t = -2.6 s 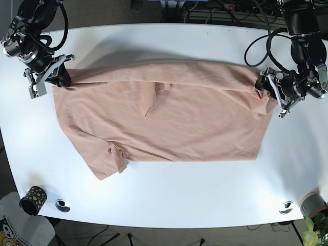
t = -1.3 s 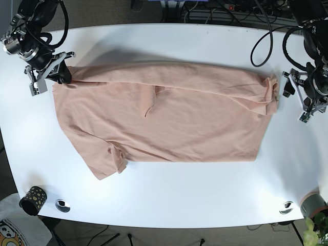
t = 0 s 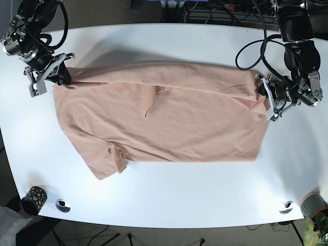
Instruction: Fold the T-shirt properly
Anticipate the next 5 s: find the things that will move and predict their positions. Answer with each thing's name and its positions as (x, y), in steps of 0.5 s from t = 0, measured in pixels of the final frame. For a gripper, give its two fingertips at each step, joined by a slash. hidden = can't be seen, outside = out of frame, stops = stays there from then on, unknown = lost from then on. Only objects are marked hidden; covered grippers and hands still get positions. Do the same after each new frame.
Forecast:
pink T-shirt: (160, 114) (164, 115) (168, 116) (167, 112) (166, 107) (165, 103) (165, 103) (165, 103) (164, 102) stops
robot's left gripper: (264, 95)/(262, 94) (279, 103)/(277, 102) (302, 87)/(300, 85) (298, 75)/(296, 73) (301, 88)/(289, 79) (308, 78)/(293, 70) (302, 76)/(288, 70) (301, 78)/(287, 72) (301, 78)/(287, 72) (304, 77)/(287, 72) (291, 77)/(275, 70)
robot's right gripper: (66, 83)/(65, 83) (66, 83)/(65, 83) (65, 76)/(64, 77) (71, 64)/(69, 64) (70, 65)/(68, 66) (74, 76)/(55, 81) (77, 81)/(58, 84) (83, 74)/(66, 76) (73, 71)/(72, 72) (65, 70)/(65, 70) (69, 69)/(68, 70)

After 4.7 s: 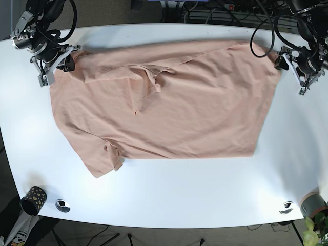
robot's left gripper: (295, 75)/(278, 68) (290, 66)/(274, 61) (278, 68)/(265, 62) (277, 62)/(275, 61) (294, 55)/(291, 54) (302, 66)/(286, 60) (283, 64)/(268, 57) (267, 61)/(265, 60) (274, 59)/(273, 59) (274, 58)/(273, 58) (279, 56)/(278, 56)

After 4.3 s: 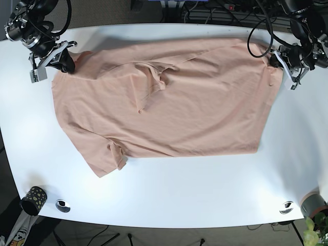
pink T-shirt: (165, 100) (163, 103) (161, 106) (158, 110) (153, 113) (150, 113) (149, 112) (149, 112) (149, 112) (150, 112) (164, 100)
robot's left gripper: (274, 59)/(273, 59) (278, 57)/(278, 57) (281, 62)/(281, 62) (285, 97)/(285, 97) (269, 115)/(269, 114) (265, 125)/(264, 125) (277, 130)/(256, 126) (278, 129)/(259, 123) (268, 129)/(248, 117) (262, 117)/(254, 113) (272, 97)/(271, 96)
robot's right gripper: (70, 71)/(70, 71) (64, 70)/(63, 70) (60, 69)/(59, 69) (53, 79)/(52, 79) (50, 85)/(50, 85) (51, 83)/(50, 83) (57, 83)/(36, 83) (55, 77)/(33, 75) (70, 71)/(51, 68) (69, 71)/(62, 70) (70, 67)/(69, 67)

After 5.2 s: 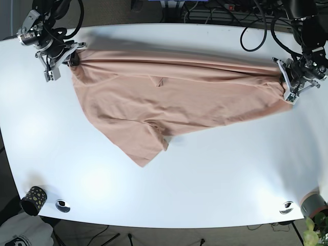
pink T-shirt: (172, 92) (177, 77) (177, 75) (177, 74) (177, 74) (177, 74) (176, 74) (175, 75) (174, 75) (172, 76) (170, 78)
robot's left gripper: (286, 81)/(285, 81) (303, 66)/(291, 59) (317, 77)/(297, 69) outside/(308, 90) outside/(308, 86) outside/(308, 84) outside/(308, 84) (322, 102)/(300, 98) (294, 107)/(271, 103) (270, 113)/(250, 105) (260, 109)/(259, 109)
robot's right gripper: (72, 63)/(71, 63) (75, 48)/(67, 49) (77, 59)/(58, 62) (92, 99)/(74, 102) (105, 131)/(88, 134) (120, 128)/(105, 131) (130, 127)/(120, 129) (118, 137)/(117, 137) (107, 139)/(107, 139) (102, 138)/(102, 138) (100, 139)/(99, 140)

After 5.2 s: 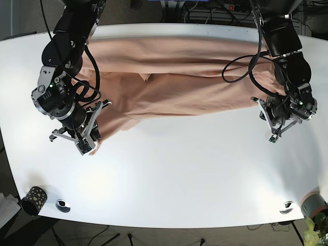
pink T-shirt: (169, 78) (169, 78) (169, 78) (170, 77) (170, 75) (170, 73) (168, 71) (166, 64) stops
robot's left gripper: (263, 116)/(263, 116) (282, 114)/(261, 106) (279, 111)/(261, 106) (271, 107)/(271, 107) (284, 111)/(284, 111) (282, 103)/(282, 103) (260, 89)/(259, 89) (262, 88)/(262, 88) (263, 89)/(263, 89) (276, 107)/(266, 101) (275, 115)/(265, 111)
robot's right gripper: (95, 139)/(95, 139) (95, 137)/(94, 137) (96, 136)/(95, 137) (87, 136)/(86, 136) (83, 106)/(83, 106) (76, 86)/(76, 86) (81, 63)/(80, 63) (78, 45)/(77, 45) (78, 43)/(64, 45) (81, 56)/(64, 60) (96, 60)/(79, 63)

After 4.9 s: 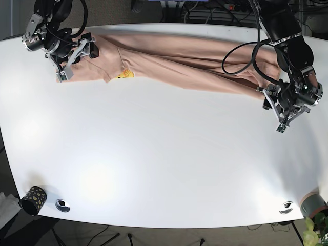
pink T-shirt: (168, 63) (168, 63) (168, 63) (172, 63) (171, 62) (171, 63) (172, 64) (172, 64) (175, 65) (179, 68) (180, 68)
robot's left gripper: (277, 114)/(267, 110) (271, 107)/(262, 104) (268, 106)/(267, 106) (279, 112)/(278, 112) (281, 98)/(280, 98) (286, 94)/(267, 83) (286, 122)/(267, 114) (278, 109)/(262, 102) (267, 104)/(267, 104) (279, 115)/(278, 114) (288, 101)/(276, 95)
robot's right gripper: (95, 57)/(78, 61) (96, 59)/(79, 63) (96, 60)/(79, 63) (96, 61)/(79, 65) (96, 62)/(79, 66) (97, 62)/(81, 66) (100, 62)/(83, 66) stops

